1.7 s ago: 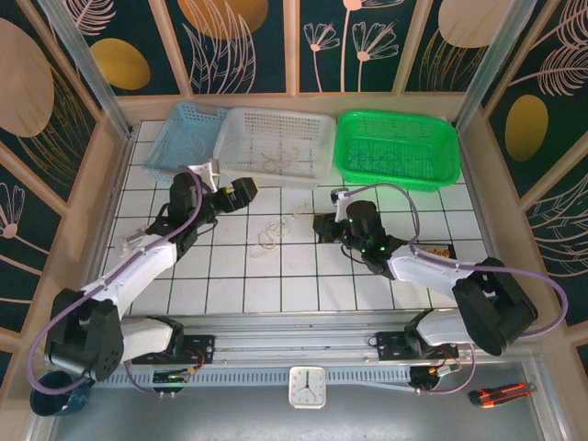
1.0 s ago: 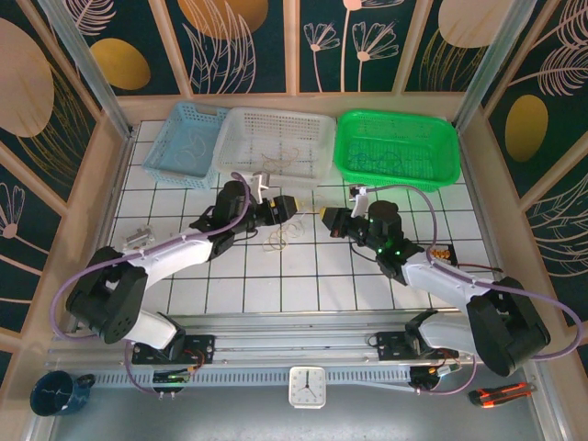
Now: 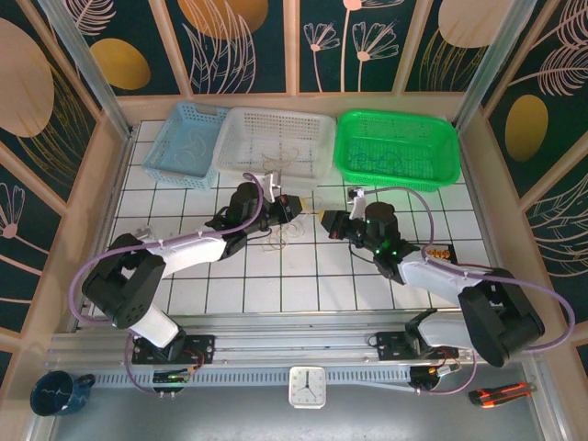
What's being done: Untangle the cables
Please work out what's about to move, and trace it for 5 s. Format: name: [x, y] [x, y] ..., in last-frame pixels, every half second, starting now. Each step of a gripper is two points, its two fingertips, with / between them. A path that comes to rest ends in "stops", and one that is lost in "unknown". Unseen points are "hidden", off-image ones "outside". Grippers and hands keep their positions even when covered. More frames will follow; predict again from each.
yellow cable: [310, 209] [313, 207] [315, 205] [316, 197] [318, 179] [319, 165] [319, 162] [300, 154] [284, 154] [280, 159] [280, 159]
white cable: [291, 229] [291, 229] [292, 229] [295, 229] [300, 229] [307, 229] stops
white cable: [278, 239] [278, 239] [279, 239] [282, 239] [288, 241] [294, 244] stops
robot's left gripper: [303, 202]/[303, 202] [308, 193]/[308, 193] [306, 192]/[306, 192] [310, 188]/[310, 188] [307, 164]/[307, 164] [304, 156]/[304, 156] [304, 151]/[304, 151] [306, 121]/[306, 121] [280, 122]/[280, 122] [260, 132]/[284, 129] [248, 136]/[276, 134]
robot's right gripper: [321, 214]/[321, 214] [321, 222]/[323, 223] [326, 212]/[337, 213] [308, 219]/[320, 220] [320, 215]/[326, 217] [322, 205]/[336, 209] [368, 169]/[382, 176] [364, 178]/[378, 185] [355, 197]/[368, 205] [340, 201]/[353, 207] [321, 215]/[335, 220]

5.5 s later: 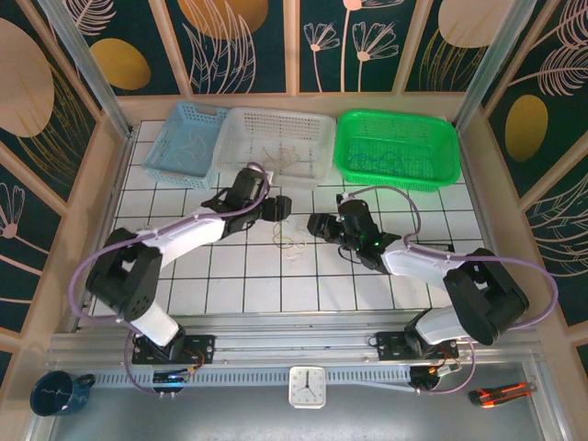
yellow cable: [288, 236] [288, 236] [288, 236] [288, 236] [288, 236] [288, 236] [293, 236] [291, 229] [290, 212] [291, 205] [291, 177]
robot's left gripper: [266, 201]/[286, 204] [273, 212]/[285, 217] [273, 215]/[286, 220] [273, 218]/[287, 223] [273, 213]/[289, 219] [274, 220]/[288, 225] [285, 222]/[285, 222] [283, 205]/[283, 205] [281, 188]/[281, 188] [287, 186]/[287, 186] [289, 152]/[289, 152]
robot's right gripper: [311, 221]/[325, 225] [325, 221]/[338, 226] [325, 220]/[339, 225] [325, 220]/[339, 225] [325, 220]/[339, 225] [325, 221]/[339, 226] [319, 222]/[332, 227] [305, 218]/[316, 222] [302, 210]/[313, 213] [290, 212]/[301, 214] [291, 216]/[299, 219]

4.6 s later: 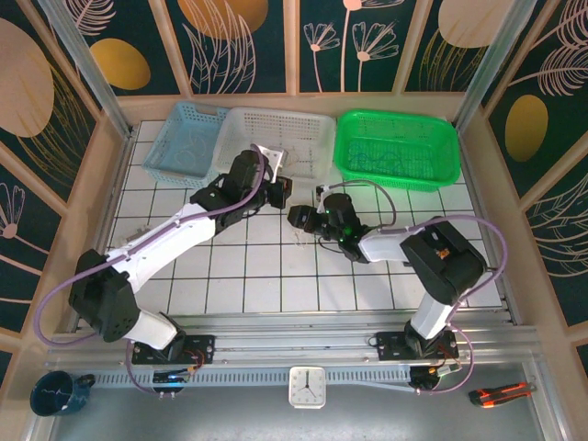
yellow cable: [291, 204] [291, 170] [286, 163] [280, 162] stops
white cable: [300, 234] [295, 245] stops
robot's left gripper: [289, 183]/[289, 183] [286, 140]/[286, 140] [260, 102]/[260, 102] [262, 118]/[271, 118] [249, 116]/[280, 117] [248, 183]/[275, 181] [251, 193]/[277, 189] stops
robot's right gripper: [290, 212]/[300, 215] [292, 219]/[300, 221] [293, 212]/[302, 215] [313, 200]/[325, 203] [323, 201]/[336, 203] [316, 217]/[331, 216] [314, 231]/[326, 230] [311, 230]/[311, 230] [309, 222]/[319, 221] [316, 222]/[327, 220] [321, 225]/[332, 224]

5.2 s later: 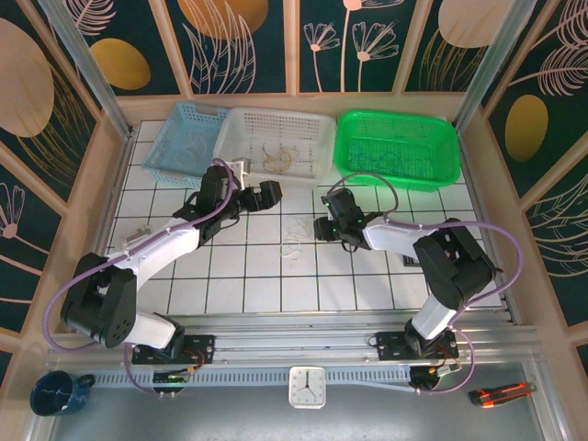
white cable: [300, 228] [300, 228] [300, 227] [302, 209] [307, 199] [308, 197] [306, 196] [302, 195] [302, 188] [301, 175] [302, 172]
white cable: [292, 247] [292, 247] [292, 246] [297, 236] [305, 228] [306, 227] [305, 228] [301, 230] [302, 226] [300, 210] [301, 206]
robot's left gripper: [253, 191]/[279, 188] [254, 191]/[279, 187] [254, 190]/[279, 186] [255, 190]/[280, 187] [260, 183]/[284, 184] [285, 186]/[307, 195] [304, 169]/[323, 184] [320, 177]/[327, 182] [322, 168]/[322, 168] [322, 146]/[323, 146] [325, 143]/[325, 143]
robot's right gripper: [320, 228]/[331, 226] [313, 226]/[324, 224] [318, 221]/[318, 221] [318, 183]/[318, 183] [320, 163]/[320, 163] [321, 159]/[321, 159] [316, 158]/[316, 158] [312, 159]/[312, 159] [322, 156]/[334, 155] [317, 198]/[331, 194] [300, 196]/[315, 190]

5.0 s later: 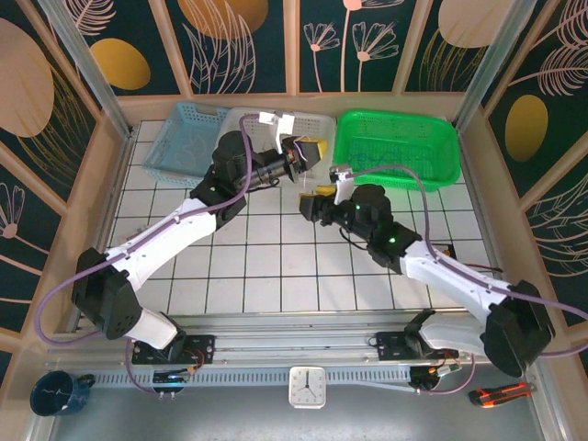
white cable: [302, 172] [303, 166] [305, 148] [302, 122] [258, 117] [213, 111] [194, 119] [193, 141] [190, 154] stops
white cable: [301, 206] [301, 207] [306, 228] [301, 246] [296, 247] [291, 249] stops
robot's left gripper: [325, 143]/[325, 143] [327, 138]/[327, 138] [323, 111]/[323, 111] [314, 81]/[314, 81] [273, 65]/[273, 65] [200, 61]/[200, 61] [174, 64]/[174, 64] [173, 110]/[193, 103] [168, 93]/[196, 80] [207, 156]/[231, 144] [237, 199]/[260, 190]
robot's right gripper: [300, 196]/[316, 191] [293, 185]/[297, 184] [306, 217]/[307, 217] [306, 234]/[313, 234] [305, 234]/[316, 233] [313, 225]/[329, 223] [317, 229]/[334, 227] [319, 230]/[335, 228] [317, 233]/[333, 232] [313, 244]/[327, 244] [303, 248]/[315, 248]

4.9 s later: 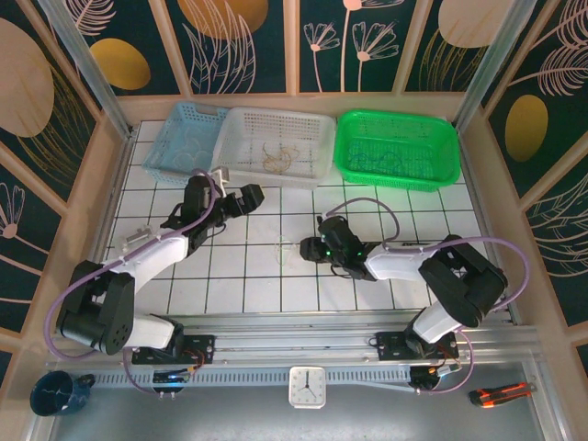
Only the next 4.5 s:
white cable: [289, 249] [286, 250] [291, 234] [298, 214] [298, 205] [302, 195] stops
robot's left gripper: [237, 200]/[260, 191] [241, 193]/[262, 184] [259, 204]/[278, 200] [268, 206]/[286, 208] [273, 206]/[288, 208] [279, 208]/[291, 210] [284, 208]/[292, 209] [284, 208]/[291, 208] stops
robot's right gripper: [304, 246]/[316, 246] [303, 248]/[303, 248] [305, 206]/[305, 206] [309, 204]/[309, 204] [311, 194]/[311, 194] [315, 184]/[315, 184] [315, 184]/[315, 184] [316, 183]/[316, 183] stops

